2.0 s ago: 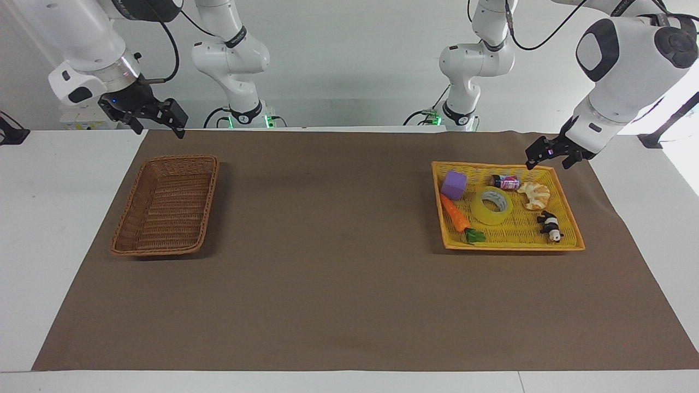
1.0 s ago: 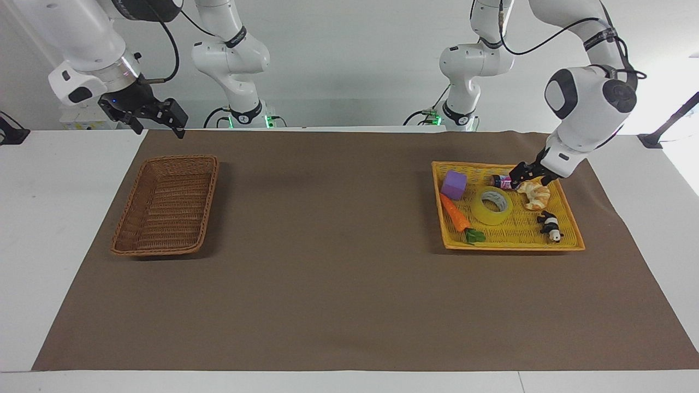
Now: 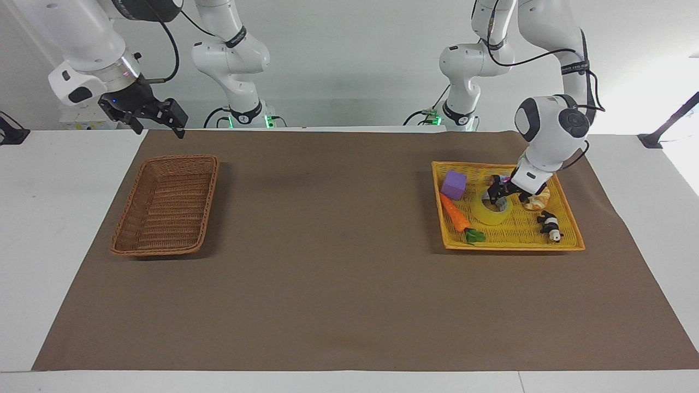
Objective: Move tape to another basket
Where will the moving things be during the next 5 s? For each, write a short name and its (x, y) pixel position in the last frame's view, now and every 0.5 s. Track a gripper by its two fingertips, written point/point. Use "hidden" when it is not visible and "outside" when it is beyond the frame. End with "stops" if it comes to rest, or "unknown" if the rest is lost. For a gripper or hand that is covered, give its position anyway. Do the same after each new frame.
yellow tape roll: (491, 206) (491, 206) (493, 203) (462, 193) (405, 170) (369, 152) stops
robot's left gripper: (493, 203)/(520, 201) (488, 205)/(514, 203) (498, 207)/(504, 207) (490, 196)/(496, 195) (402, 171)/(409, 172) (379, 157)/(385, 158) stops
robot's right gripper: (142, 131)/(181, 135) (142, 131)/(181, 135) (142, 131)/(181, 135) (142, 131)/(181, 135) (142, 131)/(181, 135) (129, 121)/(168, 124) (192, 133)/(219, 117) (286, 160)/(302, 140) (343, 160)/(357, 144) (348, 157)/(363, 142) (353, 155)/(366, 141)

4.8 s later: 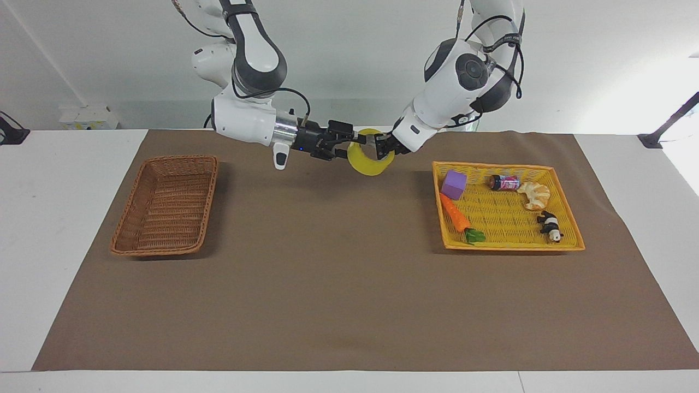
yellow tape roll: (370, 152) (371, 152) (365, 153) (329, 159) (243, 166) (186, 184) (179, 192) (180, 194) (178, 198) stops
robot's left gripper: (379, 157)/(386, 158) (380, 157)/(386, 158) (376, 154)/(389, 154) (416, 131)/(446, 130) (527, 153)/(557, 151) (547, 155)/(576, 151) (547, 156)/(576, 152) (551, 158)/(582, 155) (556, 146)/(591, 143) (551, 145)/(588, 143) (546, 148)/(584, 147)
robot's right gripper: (351, 155)/(365, 140) (356, 153)/(365, 145) (356, 154)/(365, 145) (335, 159)/(344, 151) (226, 164)/(232, 157) (164, 184)/(168, 177) (166, 194)/(171, 186) (168, 197)/(174, 189) (159, 200)/(171, 187) (141, 194)/(163, 177) (144, 170)/(177, 159)

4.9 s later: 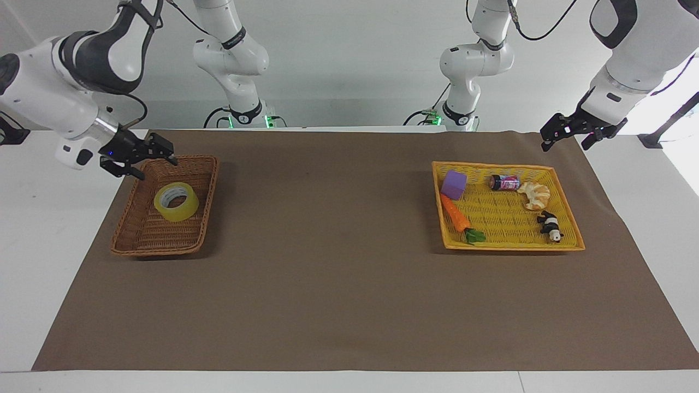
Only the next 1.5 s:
robot's right gripper: (145, 176)/(175, 163) (128, 143)/(167, 138) (109, 136)/(152, 135) (113, 135)/(154, 136)

